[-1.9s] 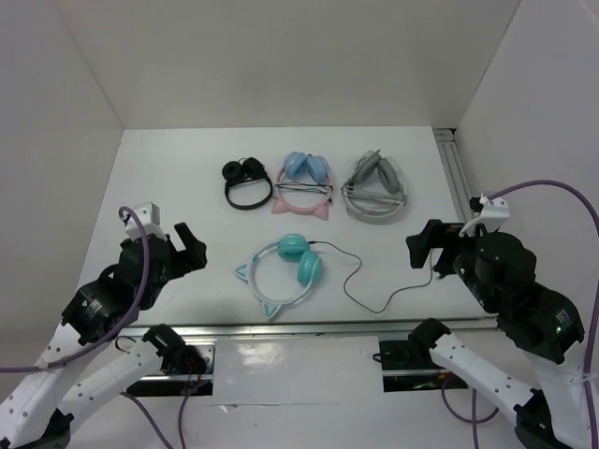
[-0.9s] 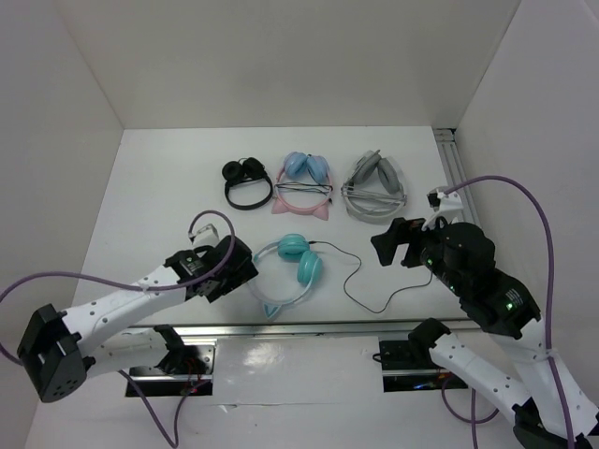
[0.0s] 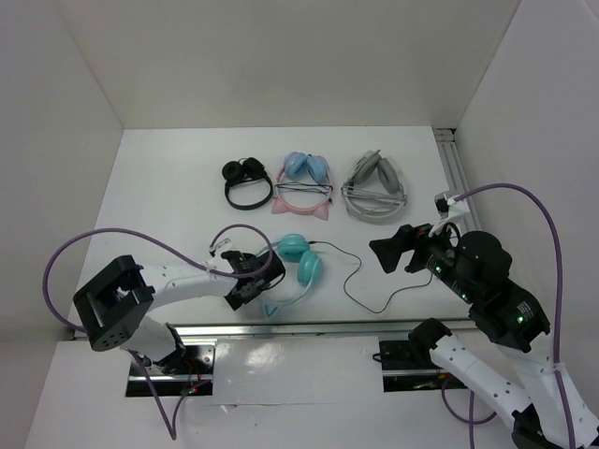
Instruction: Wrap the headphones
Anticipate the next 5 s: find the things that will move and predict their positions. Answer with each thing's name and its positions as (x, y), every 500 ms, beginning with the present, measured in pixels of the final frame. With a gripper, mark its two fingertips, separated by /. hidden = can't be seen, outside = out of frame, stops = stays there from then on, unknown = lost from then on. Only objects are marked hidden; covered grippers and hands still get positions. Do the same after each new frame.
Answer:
teal cat-ear headphones: (282, 273) (278, 272) (255, 266) (221, 236) (210, 207) (202, 212) (189, 198) (183, 191) (170, 176) (176, 173) (219, 209)
robot's left gripper: (239, 300)/(258, 286) (252, 288)/(254, 286) (218, 289)/(222, 288) (169, 239)/(173, 238) (155, 214)/(159, 213) (146, 217)/(151, 216) (135, 210)/(139, 208) (132, 203)/(136, 202) (120, 194)/(124, 191) (122, 191)/(127, 188) (175, 211)/(179, 211)
robot's right gripper: (371, 241)/(401, 232) (375, 239)/(404, 230) (346, 252)/(369, 246) (319, 260)/(335, 242) (293, 252)/(316, 234) (300, 243)/(305, 239) (300, 259)/(300, 258) (289, 275)/(291, 272) (283, 287)/(284, 283) (271, 302)/(271, 302) (269, 282)/(269, 282)

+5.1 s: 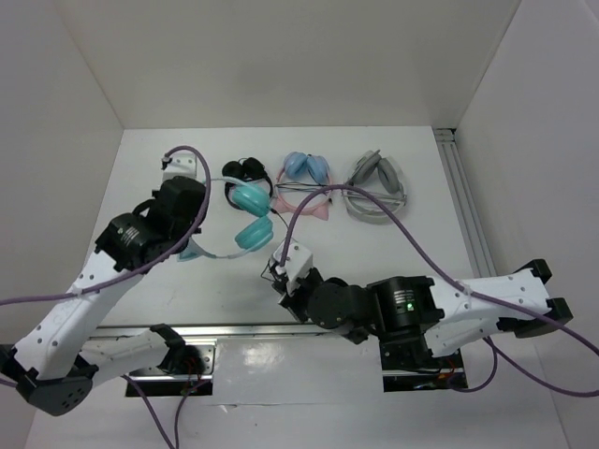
teal cat-ear headphones: (228, 217) (261, 271) (267, 296) (259, 294) (241, 258) (240, 235) (230, 217) (205, 183) (191, 166) (195, 169) (213, 184)
robot's left gripper: (180, 213)/(185, 213) (242, 245)/(245, 248) (246, 257)/(248, 260) (233, 253)/(235, 256) (203, 227)/(206, 228) (194, 222)/(197, 222) (183, 215)/(186, 214) (161, 197)/(165, 196) (129, 173)/(133, 171) (156, 180)/(160, 179) (154, 188)/(159, 187)
robot's right gripper: (274, 281)/(274, 281) (297, 259)/(297, 259) (339, 207)/(339, 207) (318, 217)/(318, 217) (279, 249)/(279, 249) (252, 282)/(252, 282) (236, 309)/(236, 308) (234, 327)/(233, 325) (231, 344)/(230, 340) (230, 369)/(226, 364) (232, 363)/(232, 362)

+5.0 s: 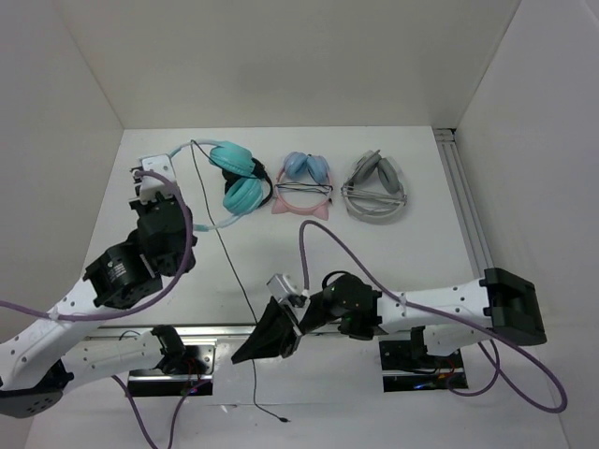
teal cat-ear headphones: (213, 184) (243, 233) (249, 265) (255, 283) (259, 288) (257, 277) (257, 255) (244, 233) (234, 221) (231, 219) (229, 216)
robot's left gripper: (156, 189)/(160, 188) (198, 217)/(202, 218) (215, 241)/(218, 243) (227, 251)/(230, 254) (231, 250)/(234, 252) (226, 243)/(229, 245) (220, 230)/(223, 232) (200, 215)/(203, 216) (187, 208)/(191, 209) stops
robot's right gripper: (231, 359)/(231, 359) (231, 296)/(231, 296) (268, 258)/(268, 258) (316, 213)/(316, 213) (309, 212)/(309, 212) (284, 225)/(284, 225) (260, 247)/(261, 244) (254, 252)/(256, 246) (255, 259)/(257, 253) (260, 252)/(264, 241) (266, 256)/(271, 244)

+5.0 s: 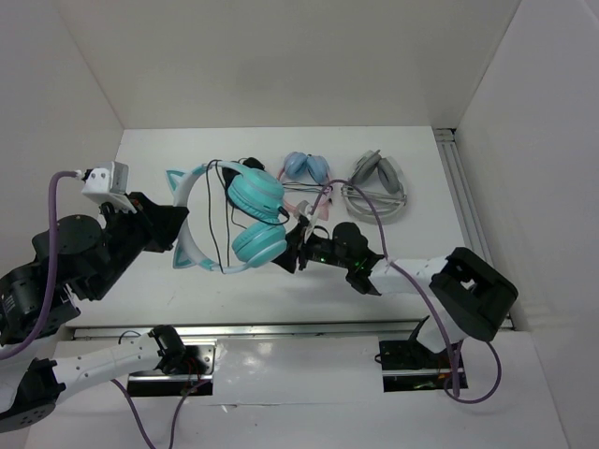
teal cat-ear headphones: (229, 216) (232, 217) (236, 218) (236, 218) (233, 218) (228, 213) (220, 201) (217, 204) (187, 200) (190, 203) (202, 203)
robot's left gripper: (183, 207)/(187, 207) (187, 208)/(191, 208) (191, 208)/(195, 209) (191, 208)/(195, 208) (189, 209)/(192, 209) (183, 212)/(186, 212) (176, 206)/(180, 204) (174, 208)/(178, 207) (141, 210)/(145, 209) (140, 211)/(144, 209) (151, 211)/(155, 210)
robot's right gripper: (266, 256)/(271, 244) (254, 251)/(258, 238) (249, 248)/(254, 236) (248, 245)/(251, 239) (249, 242)/(249, 242) (256, 253)/(256, 253) (257, 272)/(257, 272) (284, 274)/(284, 274) (287, 264)/(287, 264) (285, 272)/(285, 272) (257, 312)/(257, 312)

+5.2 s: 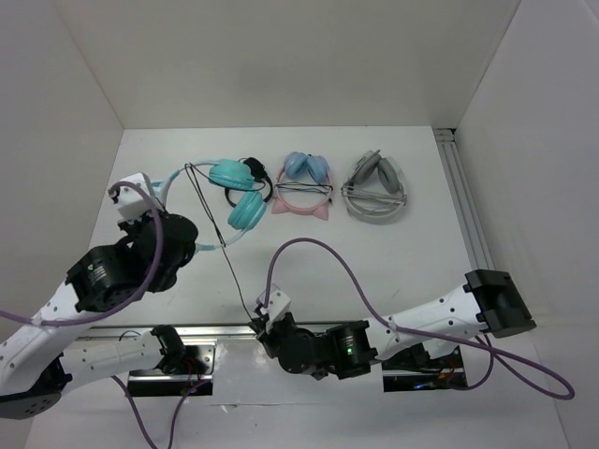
teal cat-ear headphones: (208, 203) (229, 224) (248, 253) (258, 272) (260, 287) (262, 294) (265, 297) (266, 301) (266, 299) (267, 296) (268, 292)
robot's left gripper: (161, 214)/(165, 212) (186, 223)/(190, 222) (215, 238)/(219, 239) (228, 248)/(231, 250) (233, 256)/(236, 259) (233, 258)/(236, 261) (243, 261)/(246, 264) (247, 263)/(249, 266) (246, 261)/(248, 265) (246, 259)/(249, 262) (247, 257)/(249, 260)
robot's right gripper: (251, 321)/(251, 321) (257, 303)/(257, 303) (275, 276)/(275, 276) (283, 263)/(283, 263) (280, 269)/(280, 269) (283, 272)/(283, 272) (284, 265)/(284, 265) (285, 261)/(285, 261) (285, 258)/(285, 257) (287, 257)/(288, 255) (290, 251)/(291, 246)

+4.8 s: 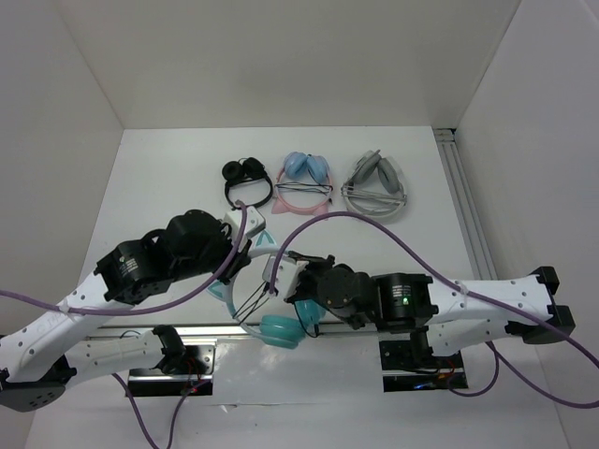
teal cat-ear headphones: (268, 294) (269, 288) (270, 283) (264, 290) (253, 302) (252, 292) (255, 285) (260, 267) (253, 245) (212, 209) (188, 191)
robot's left gripper: (247, 258)/(249, 261) (246, 255)/(248, 258) (245, 250)/(248, 253) (240, 254)/(243, 257) (230, 266)/(233, 269) (224, 260)/(226, 262) (226, 257)/(229, 259) (226, 246)/(229, 248) (217, 235)/(220, 235) (170, 221)/(173, 219) (154, 211)/(157, 209)
robot's right gripper: (289, 254)/(290, 251) (290, 249)/(292, 244) (296, 241)/(300, 233) (288, 244)/(294, 231) (296, 233)/(305, 216) (301, 224)/(313, 207) (300, 221)/(315, 204) (305, 216)/(322, 201) (331, 199)/(353, 190) (326, 205)/(347, 196) (321, 219)/(341, 209)

